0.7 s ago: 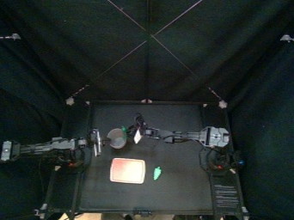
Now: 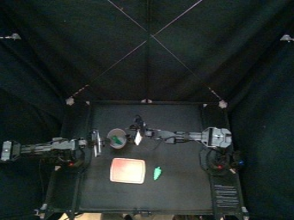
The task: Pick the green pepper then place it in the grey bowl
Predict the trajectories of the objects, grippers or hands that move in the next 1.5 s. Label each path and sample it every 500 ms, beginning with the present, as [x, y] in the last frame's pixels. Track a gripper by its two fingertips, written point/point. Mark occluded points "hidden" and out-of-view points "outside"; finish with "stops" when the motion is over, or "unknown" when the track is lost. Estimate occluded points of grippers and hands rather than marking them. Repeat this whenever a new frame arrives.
right gripper: [124, 137]/[127, 129] [145, 145]/[146, 136] [158, 145]/[158, 136] [169, 145]/[169, 135]

